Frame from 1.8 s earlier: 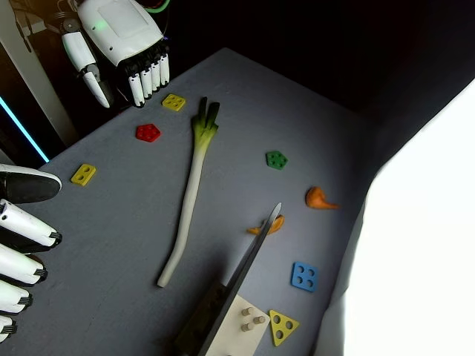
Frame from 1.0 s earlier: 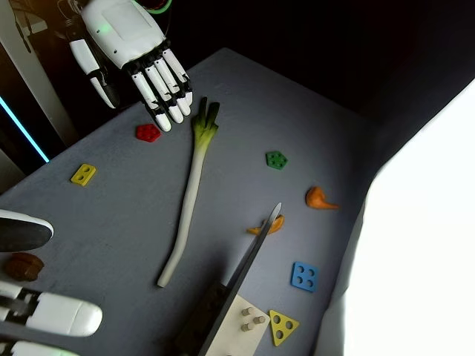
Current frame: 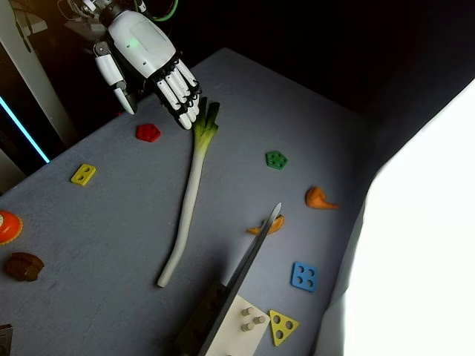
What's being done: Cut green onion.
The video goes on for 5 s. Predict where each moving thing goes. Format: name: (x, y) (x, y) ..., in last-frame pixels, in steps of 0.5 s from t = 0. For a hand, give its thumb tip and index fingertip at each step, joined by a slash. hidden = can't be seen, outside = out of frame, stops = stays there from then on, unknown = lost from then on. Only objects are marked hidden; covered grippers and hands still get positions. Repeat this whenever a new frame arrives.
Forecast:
kitchen knife: (229, 300) (229, 300) (229, 300) (229, 300) (229, 300) (229, 300) (229, 300) (227, 299) (216, 296) (206, 292) (212, 297)
wooden peg board: (222, 328) (222, 328) (222, 328) (222, 328) (222, 328) (222, 328) (222, 328) (220, 327) (211, 323) (201, 318) (206, 326)
right robot hand: (134, 113)/(189, 128) (130, 124)/(185, 137) (136, 128)/(187, 141) (141, 131)/(191, 144) (147, 134)/(194, 147) (152, 137)/(198, 150) (155, 138)/(201, 150) (156, 139)/(204, 149) (155, 137)/(203, 145) (154, 136)/(202, 142) (153, 139)/(200, 146)

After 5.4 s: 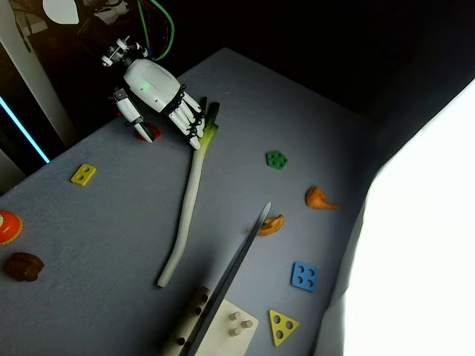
kitchen knife: (216, 301) (220, 303) (189, 294) (138, 260) (122, 240) (136, 231) (150, 230) (161, 226) (153, 228) (146, 235) (145, 244)
left robot hand: outside outside outside (59, 321)/(111, 355) (31, 290)/(70, 340) (79, 255)/(115, 291) (105, 250)/(137, 284) (124, 245)/(153, 277) (115, 246)/(146, 277) (101, 259)/(136, 292) (89, 277)/(129, 314)

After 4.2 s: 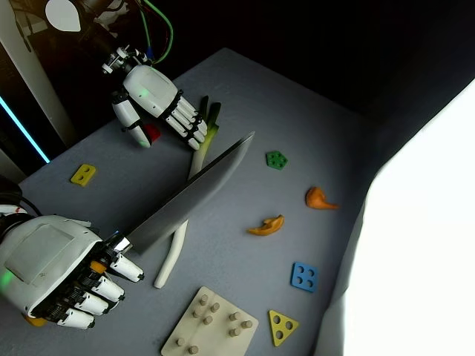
kitchen knife: (146, 230) (145, 239) (145, 248) (144, 257) (162, 286) (174, 291) (186, 297) (195, 300) (201, 300) (203, 301) (205, 303)
left robot hand: (108, 248)/(140, 279) (96, 266)/(133, 301) (84, 284)/(127, 323) (71, 302)/(120, 346) outside outside outside outside outside outside outside
right robot hand: (148, 147)/(198, 149) (149, 147)/(198, 149) (150, 146)/(199, 149) (151, 146)/(199, 149) (151, 145)/(199, 150) (153, 147)/(204, 154) (156, 149)/(210, 159) (152, 152)/(206, 170) (149, 153)/(202, 179) (153, 153)/(203, 182) (156, 153)/(206, 182)

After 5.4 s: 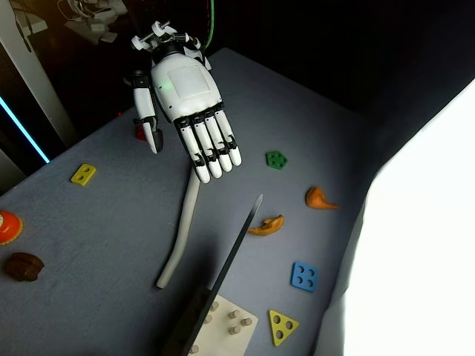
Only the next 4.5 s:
right robot hand: (156, 153)/(206, 182) (155, 153)/(206, 182) (158, 152)/(205, 182) (165, 150)/(203, 182) (163, 151)/(207, 182) (162, 151)/(208, 182) (161, 151)/(208, 182) (161, 151)/(208, 182) (150, 150)/(194, 174) (133, 147)/(170, 161)

